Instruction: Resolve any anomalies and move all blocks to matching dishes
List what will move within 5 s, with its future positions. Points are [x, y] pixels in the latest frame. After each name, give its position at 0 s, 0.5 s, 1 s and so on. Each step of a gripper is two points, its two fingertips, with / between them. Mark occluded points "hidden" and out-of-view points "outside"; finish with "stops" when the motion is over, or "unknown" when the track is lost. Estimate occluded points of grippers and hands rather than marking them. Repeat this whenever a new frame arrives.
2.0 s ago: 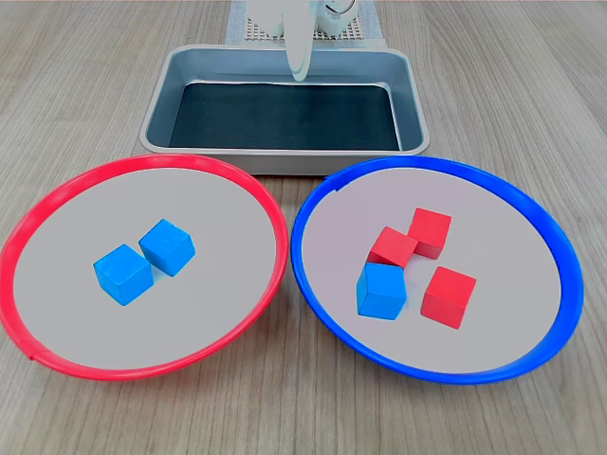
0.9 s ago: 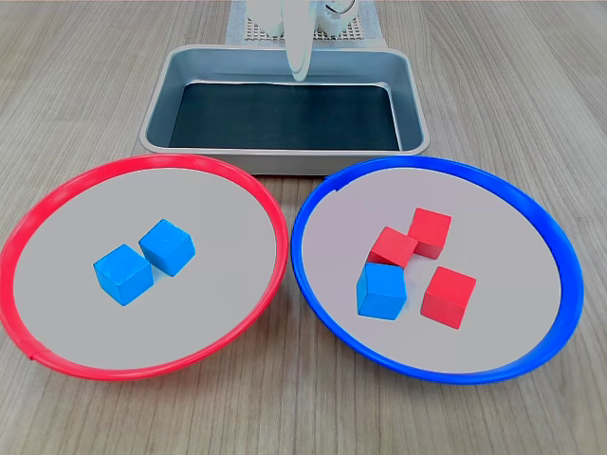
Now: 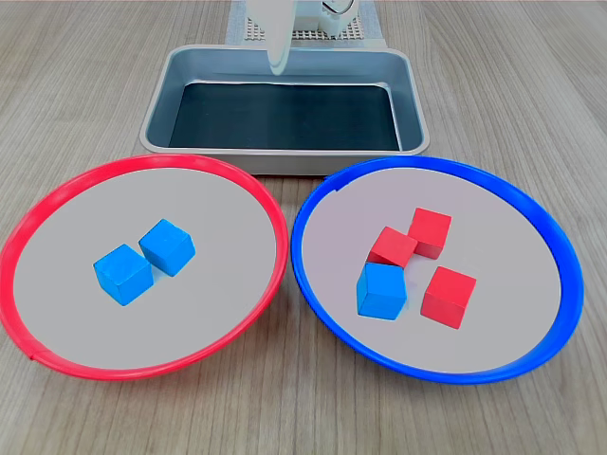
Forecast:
blue cube: [167, 247] [167, 247] [233, 222] [298, 197] [364, 173] [418, 242] [444, 291] [428, 306] [422, 314] stops
red cube: [448, 297] [448, 297] [448, 297] [448, 297] [448, 297] [448, 297] [448, 295] [450, 290] [441, 275] [324, 245] [138, 209]
red cube: [391, 252] [391, 252] [391, 252] [391, 252] [391, 252] [391, 252] [389, 252] [384, 250] [378, 252] stops
white robot gripper: [277, 74]/[275, 65] [213, 114]/[233, 127] [257, 130]/[289, 150] [300, 147]/[344, 173] [343, 163]/[399, 195] [397, 230]/[450, 262] [428, 271]/[483, 295] [425, 273]/[488, 276] [417, 263]/[477, 273] [309, 235]/[355, 259] [136, 201]/[165, 230]

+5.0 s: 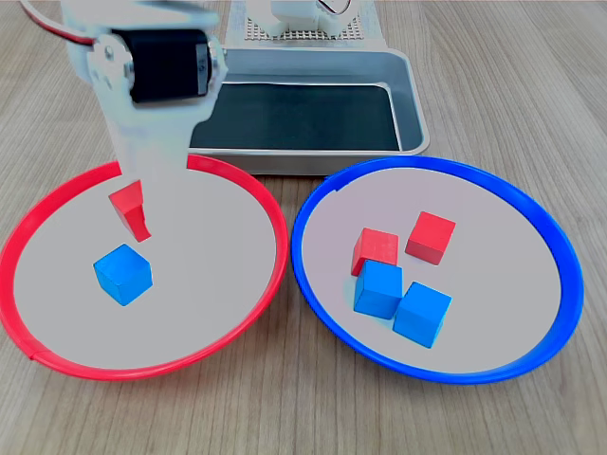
blue cube: [123, 275] [123, 276] [151, 259] [221, 217] [395, 294] [429, 270] [431, 271] [430, 273] [428, 279] stops
red cube: [138, 209] [173, 247] stops
red cube: [430, 238] [430, 238] [430, 238] [430, 238] [430, 238] [427, 240] [431, 240] [427, 242] [415, 217] [291, 179] [128, 245]
white robot gripper: [136, 201]/[165, 230] [121, 237]/[163, 274] [139, 238]/[179, 275] [212, 201]/[241, 241] [378, 274]/[427, 318] [390, 296]/[460, 328] [374, 192]/[437, 223] [386, 226]/[461, 240] [386, 202]/[445, 232] [281, 168]/[319, 205] [122, 221]/[153, 261]

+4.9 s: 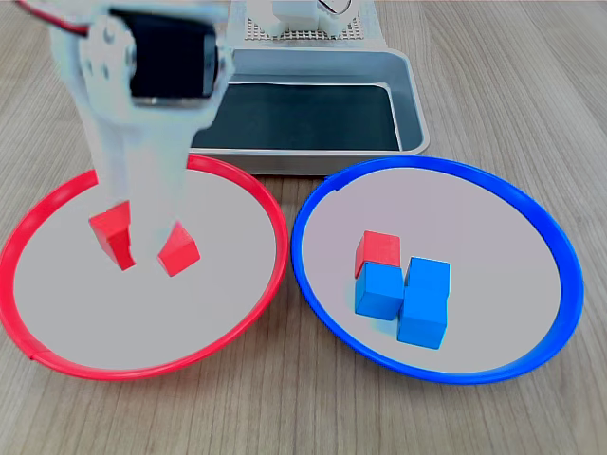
red cube: [120, 234] [156, 287] [156, 287] [156, 287] [156, 287] [156, 287] [156, 287] [156, 287] [193, 300] stops
red cube: [377, 257] [377, 257] [378, 257] [378, 257] [378, 257] [348, 214] [318, 171] [76, 224] [146, 276] stops
white robot gripper: [118, 220]/[144, 259] [138, 225]/[188, 271] [209, 234]/[265, 266] [281, 243]/[342, 261] [353, 252]/[419, 256] [327, 208]/[381, 229] [301, 164]/[342, 203] [65, 213]/[88, 253] [98, 211]/[130, 242] [222, 90]/[225, 91] [315, 73]/[310, 61]

